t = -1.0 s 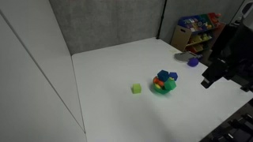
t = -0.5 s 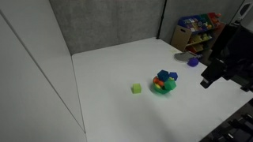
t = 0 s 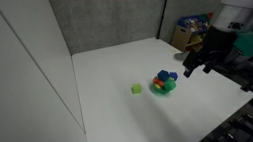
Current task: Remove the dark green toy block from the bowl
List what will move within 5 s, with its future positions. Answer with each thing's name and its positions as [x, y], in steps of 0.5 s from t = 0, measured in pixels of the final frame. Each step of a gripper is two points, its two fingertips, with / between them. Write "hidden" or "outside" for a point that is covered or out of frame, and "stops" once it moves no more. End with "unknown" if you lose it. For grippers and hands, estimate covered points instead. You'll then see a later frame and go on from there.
dark green block: [170, 85] [170, 85] [170, 85] [170, 85] [170, 85] [170, 85] [170, 85] [170, 84] [168, 82] [168, 80] [173, 77]
dark teal-blue block: [163, 76] [163, 76] [163, 76] [163, 76] [163, 76] [163, 76] [163, 76] [163, 75] [162, 74] [157, 72] [150, 68]
gripper: [206, 73]/[188, 76] [190, 74]/[174, 76] [183, 74]/[170, 78] [175, 77]/[163, 80] [176, 79]/[165, 81] [177, 83]/[165, 87] [178, 81]/[167, 86] [176, 81]/[166, 85] [172, 81]/[166, 83] [169, 79]/[163, 80] [172, 77]/[165, 77]

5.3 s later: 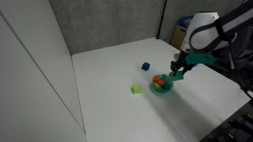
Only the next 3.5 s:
dark green block: [176, 76] [189, 83] [200, 86] [201, 84] stops
gripper: [182, 75]/[174, 76] [198, 76]/[190, 76] [208, 75]/[194, 74] [204, 78]/[189, 76] [200, 76]/[184, 76] [208, 68]/[192, 71] [224, 56]/[208, 60] [247, 50]/[233, 55]

